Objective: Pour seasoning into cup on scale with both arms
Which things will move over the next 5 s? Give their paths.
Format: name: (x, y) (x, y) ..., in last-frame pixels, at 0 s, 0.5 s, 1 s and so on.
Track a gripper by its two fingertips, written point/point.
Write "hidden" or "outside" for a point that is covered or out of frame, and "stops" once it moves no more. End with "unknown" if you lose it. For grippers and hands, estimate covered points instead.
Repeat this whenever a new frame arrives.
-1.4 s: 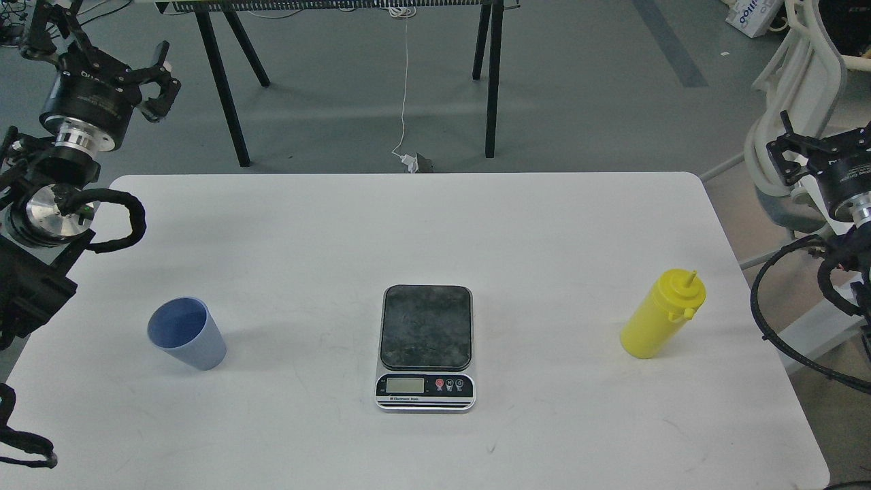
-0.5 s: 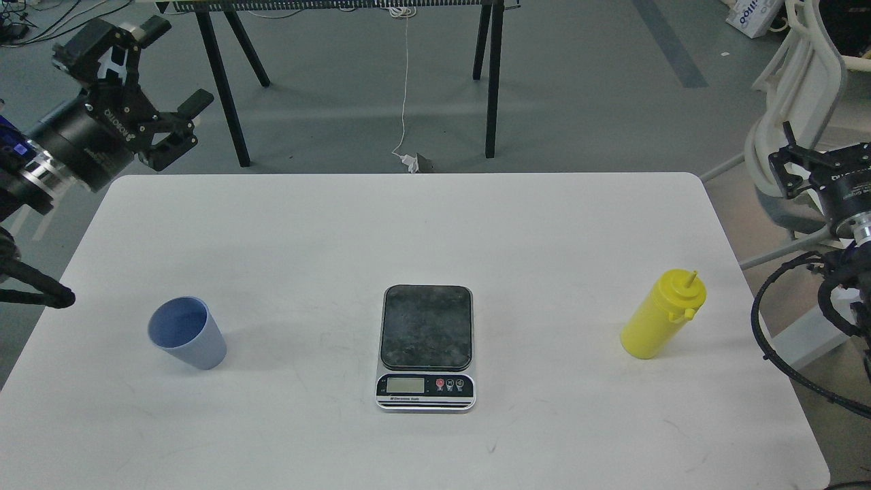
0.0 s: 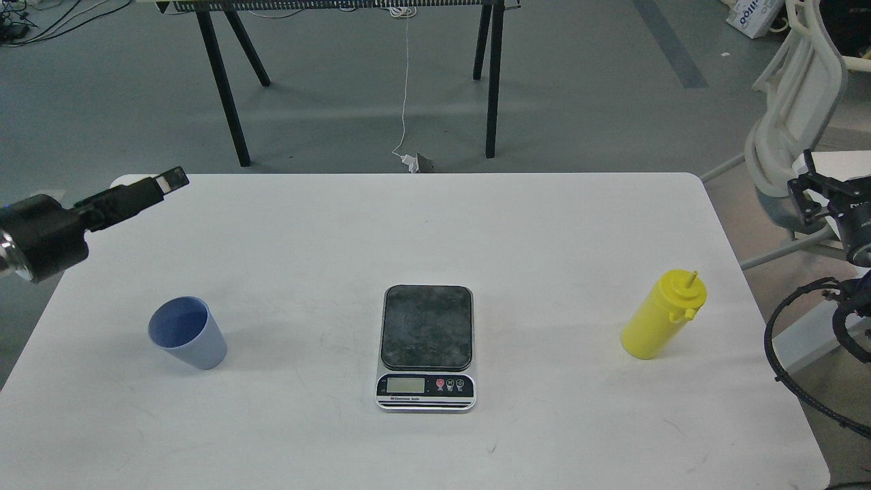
blue plastic cup: (186, 333) (187, 327) (188, 321) (201, 289) (333, 262) (411, 291) (428, 306) stops
robot's left gripper: (191, 196)/(159, 198) (186, 313)/(157, 294) (168, 317)/(164, 315) (183, 277)/(181, 275) (333, 221)/(331, 219) (409, 278)/(407, 274) (421, 287)/(415, 279) (435, 274)/(406, 238) (416, 60)/(382, 76) outside outside
robot's right gripper: outside/(809, 155) outside/(819, 155) outside/(820, 155) outside/(834, 152) outside outside outside outside outside outside/(812, 381) (765, 349)/(696, 361)

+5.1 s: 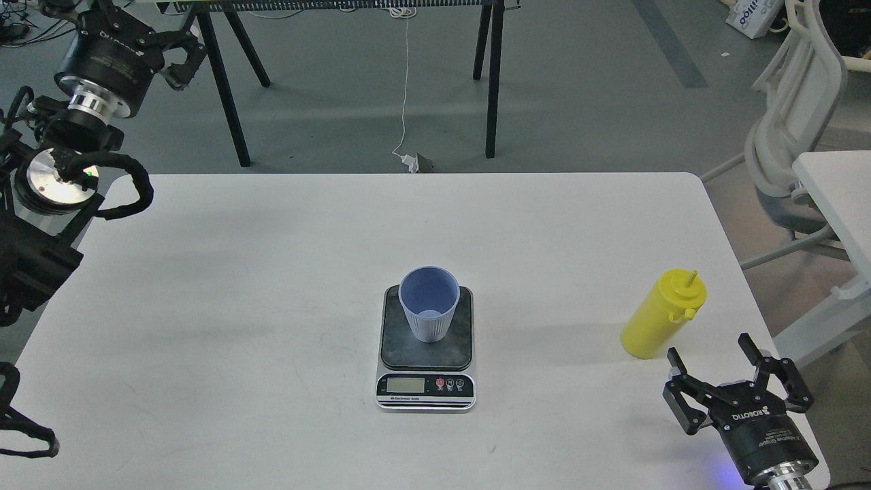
yellow squeeze bottle: (661, 314) (662, 310) (663, 305) (657, 265) (638, 171) (602, 89) (484, 122) (435, 162) (415, 191) (484, 127) (599, 105)
robot's left gripper: outside/(191, 1) outside/(179, 14) outside/(176, 10) outside/(167, 4) outside outside outside outside outside outside outside
robot's right gripper: (739, 340)/(674, 352) (722, 321)/(661, 331) (697, 300)/(641, 307) (674, 277)/(640, 282) (717, 156)/(687, 170) (563, 68)/(554, 91) (439, 139)/(449, 147) (391, 195)/(404, 191) (385, 226)/(397, 217) (412, 169)/(424, 167) (565, 89)/(560, 108)

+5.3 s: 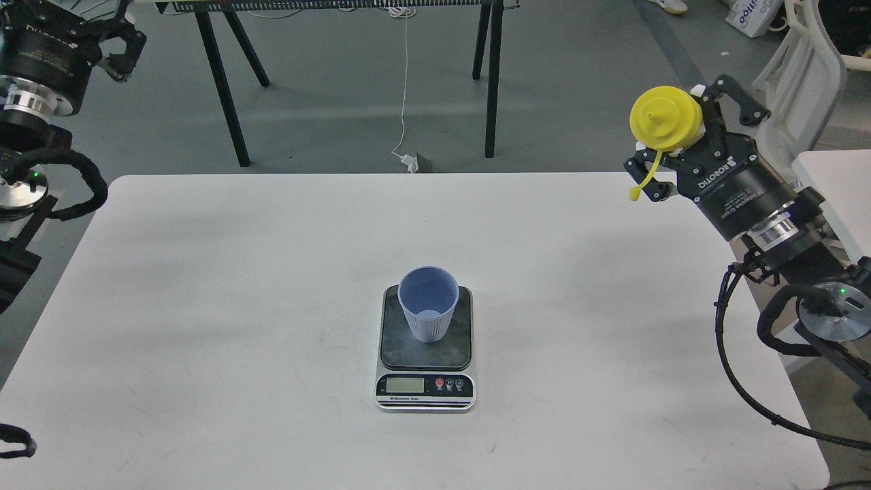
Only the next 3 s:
yellow squeeze bottle: (674, 118) (709, 212) (681, 302) (673, 322) (668, 338) stops
robot's left gripper: outside outside/(116, 27) outside/(127, 31) outside/(127, 31) outside/(123, 25) outside/(125, 23) outside/(152, 41)
robot's right gripper: (656, 87)/(636, 107) (708, 177)/(685, 186) (682, 275)/(660, 280) (687, 305)/(630, 316) (720, 327)/(658, 345) outside/(796, 302) outside/(834, 102)

